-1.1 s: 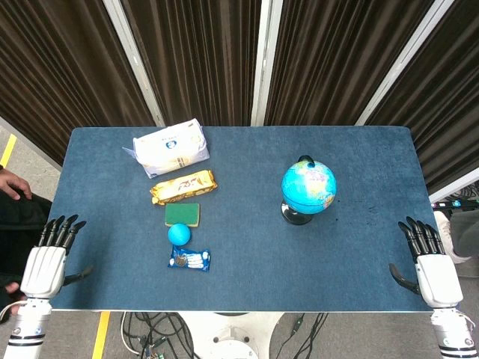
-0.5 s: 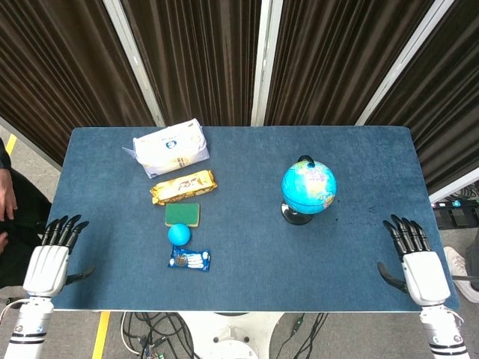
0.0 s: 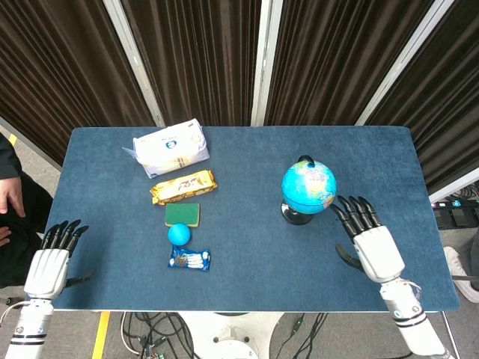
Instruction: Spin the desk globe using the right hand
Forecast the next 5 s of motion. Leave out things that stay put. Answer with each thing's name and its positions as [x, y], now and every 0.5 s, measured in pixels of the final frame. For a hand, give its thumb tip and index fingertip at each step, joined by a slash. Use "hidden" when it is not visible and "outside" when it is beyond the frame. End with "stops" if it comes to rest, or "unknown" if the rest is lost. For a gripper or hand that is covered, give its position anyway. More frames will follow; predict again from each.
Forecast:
right robot hand: [337, 245]/[331, 205] [317, 233]/[306, 195] [335, 227]/[328, 188] [355, 223]/[355, 182] [320, 235]/[310, 197] [325, 233]/[316, 196] [354, 226]/[351, 187] [341, 228]/[336, 190] [315, 233]/[302, 197] [334, 230]/[326, 192] [379, 224]/[385, 184]

